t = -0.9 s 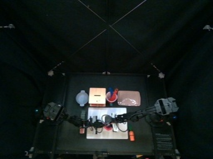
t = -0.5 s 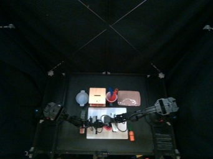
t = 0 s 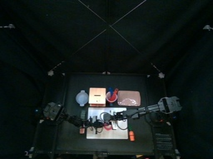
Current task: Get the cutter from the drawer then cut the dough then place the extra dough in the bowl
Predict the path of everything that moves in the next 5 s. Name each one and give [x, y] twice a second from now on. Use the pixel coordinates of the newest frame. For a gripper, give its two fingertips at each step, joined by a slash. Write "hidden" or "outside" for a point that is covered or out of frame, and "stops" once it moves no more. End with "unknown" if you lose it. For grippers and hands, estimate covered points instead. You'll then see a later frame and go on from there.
pink dough: [108, 126] [108, 125] [105, 124] stops
red dough cutter: [108, 124] [113, 122] [117, 120] [118, 119] [117, 118] hidden hidden hidden hidden hidden hidden
left gripper: [104, 125]/[104, 124] [104, 125]/[104, 124] [103, 123]/[103, 122] [102, 122]/[102, 120] [102, 121]/[102, 118] [103, 123]/[102, 117] [104, 123]/[103, 118] [105, 123]/[104, 119] stops
right gripper: [106, 124]/[105, 121] [111, 123]/[111, 120] [114, 121]/[114, 117] [115, 120]/[115, 116] [112, 119]/[113, 115] [110, 119]/[110, 114] stops

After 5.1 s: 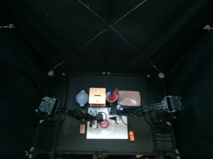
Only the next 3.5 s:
pink dough: [104, 124] [103, 124] [101, 116] [90, 99] [82, 97] stops
left gripper: [104, 121]/[104, 120] [103, 122]/[103, 121] [101, 114]/[101, 113] [90, 98]/[90, 96] [83, 95]/[82, 94] [84, 97]/[83, 96] [85, 98]/[83, 95] [86, 98]/[83, 94]

